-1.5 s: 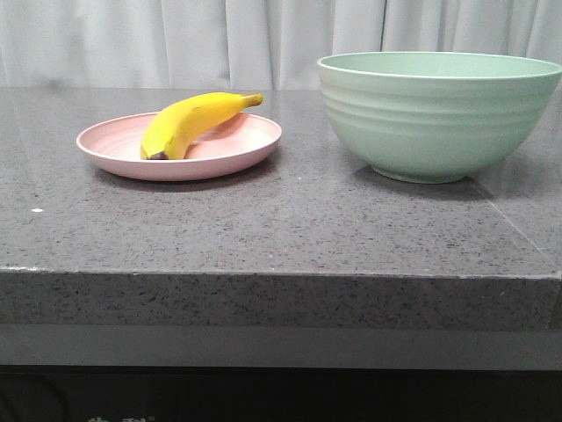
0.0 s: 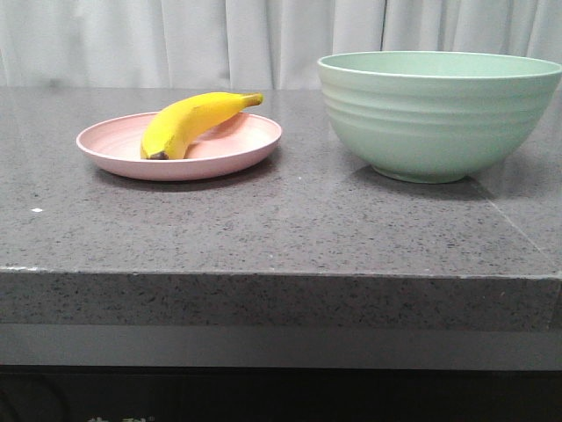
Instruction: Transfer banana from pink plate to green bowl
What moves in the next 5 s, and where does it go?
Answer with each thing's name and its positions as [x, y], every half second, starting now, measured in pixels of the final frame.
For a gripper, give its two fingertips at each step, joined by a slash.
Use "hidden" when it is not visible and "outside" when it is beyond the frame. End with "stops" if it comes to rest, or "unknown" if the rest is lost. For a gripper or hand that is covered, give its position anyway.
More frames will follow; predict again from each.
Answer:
yellow banana: [194, 120] [194, 120] [194, 120] [194, 120] [194, 120] [195, 120] [198, 119] [201, 118] [200, 98] [184, 13] hidden
left gripper: outside outside outside outside outside [71, 67]/[159, 69] [96, 94]/[171, 101] [122, 121]/[183, 132] [137, 117]/[191, 135] [118, 26]/[179, 47] outside

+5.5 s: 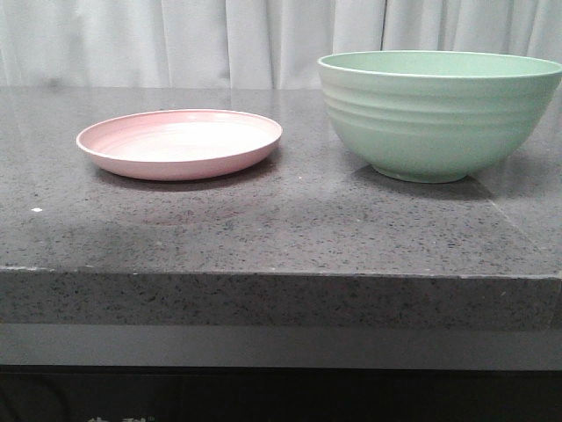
yellow banana: hidden hidden hidden hidden hidden hidden hidden [299, 2] [413, 11] [430, 51] [423, 67]
right gripper: outside outside outside outside outside outside outside outside outside [423, 15]/[457, 26] [416, 18]/[465, 36]

